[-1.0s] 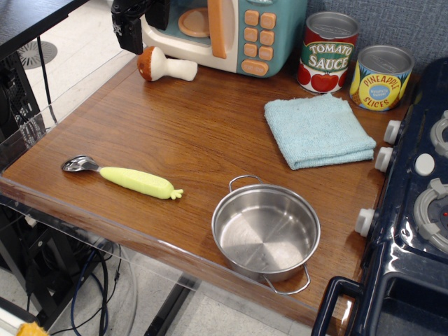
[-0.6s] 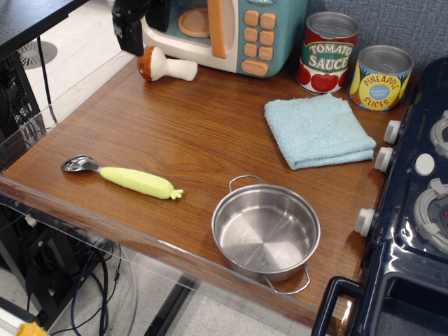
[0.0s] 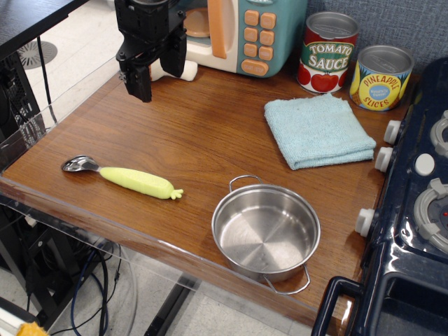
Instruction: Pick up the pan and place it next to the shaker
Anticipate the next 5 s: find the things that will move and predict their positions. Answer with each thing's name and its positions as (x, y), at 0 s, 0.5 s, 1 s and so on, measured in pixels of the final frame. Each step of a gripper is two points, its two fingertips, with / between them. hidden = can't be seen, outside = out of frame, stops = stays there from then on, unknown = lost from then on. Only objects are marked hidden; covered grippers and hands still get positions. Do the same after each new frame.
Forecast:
small steel pan with two handles: (266, 232) (266, 232) (266, 232) (264, 233) (269, 233) (263, 207) (251, 158) (232, 92) (221, 92) (214, 91) (209, 92)
black robot gripper: (146, 101)/(177, 76) (166, 145)/(212, 120) (190, 199)/(248, 179) (201, 228)/(261, 218) (209, 237)/(257, 233) (208, 216)/(235, 211) (203, 173)/(215, 167) (192, 111)/(202, 104) (190, 109)/(199, 102) (181, 120)/(198, 106) (169, 122)/(198, 101)

